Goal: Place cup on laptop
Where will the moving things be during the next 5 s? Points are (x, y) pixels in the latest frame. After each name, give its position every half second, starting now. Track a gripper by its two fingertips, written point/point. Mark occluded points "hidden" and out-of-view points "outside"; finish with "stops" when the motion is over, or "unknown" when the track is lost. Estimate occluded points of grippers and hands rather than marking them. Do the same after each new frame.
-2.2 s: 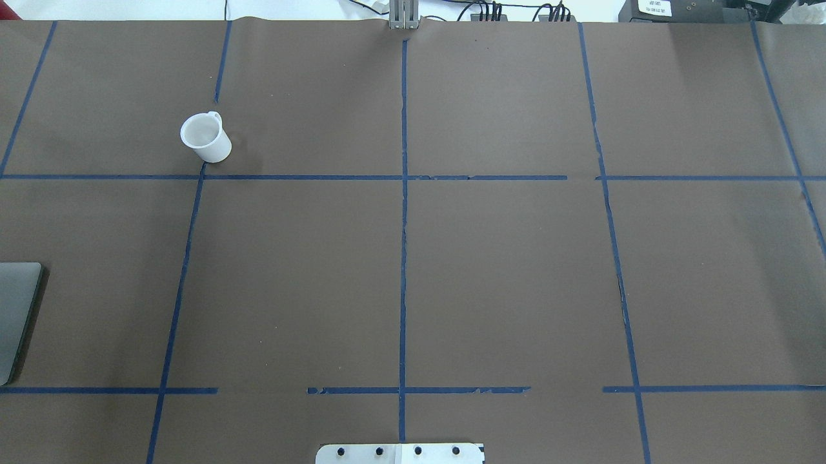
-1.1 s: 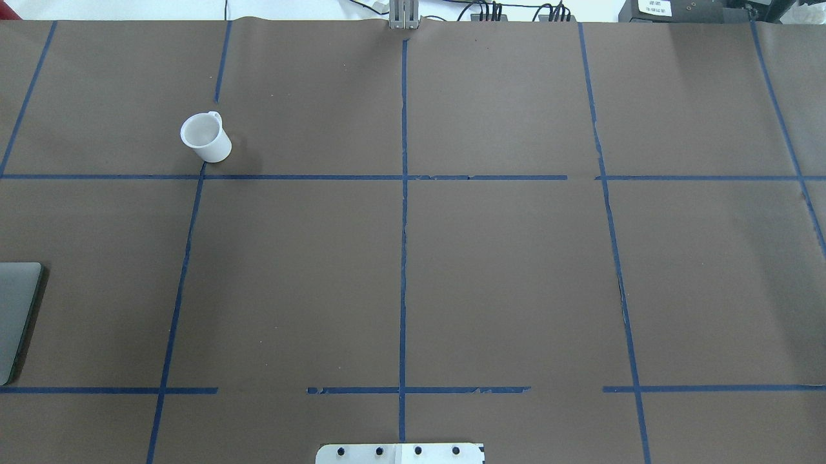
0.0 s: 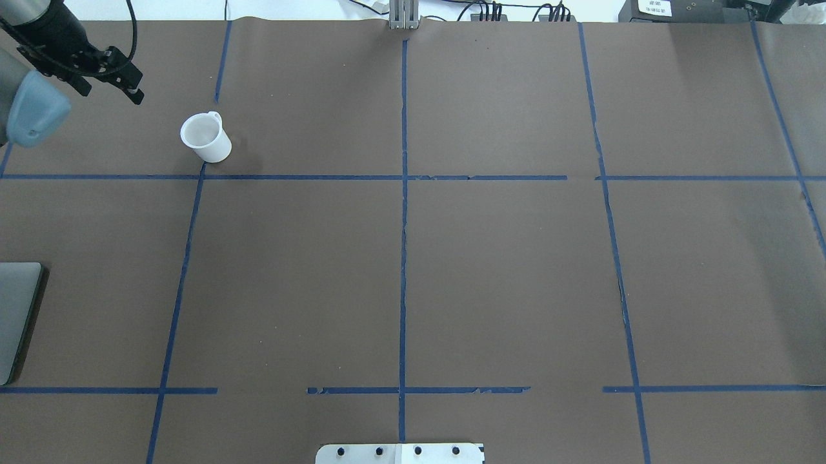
white mug: (206, 137) (206, 137) (206, 137) (207, 137) (208, 138) (208, 138) (210, 138) (196, 124) (150, 122) (73, 168) (19, 213)
robot's left gripper: (94, 93)/(140, 100) (161, 94)/(204, 97) (187, 114)/(228, 118) (196, 122)/(230, 125) (207, 122)/(228, 125) (210, 124)/(228, 126) (216, 124)/(228, 125) (208, 109)/(215, 110) (164, 101)/(172, 101) (88, 139)/(96, 139) outside/(2, 217)

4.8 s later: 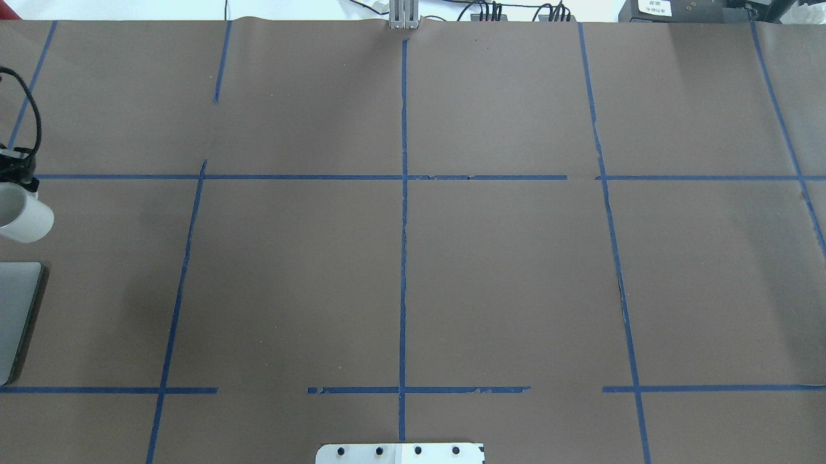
robot's left gripper: (30, 184)/(39, 185) outside outside outside outside outside outside outside outside outside outside

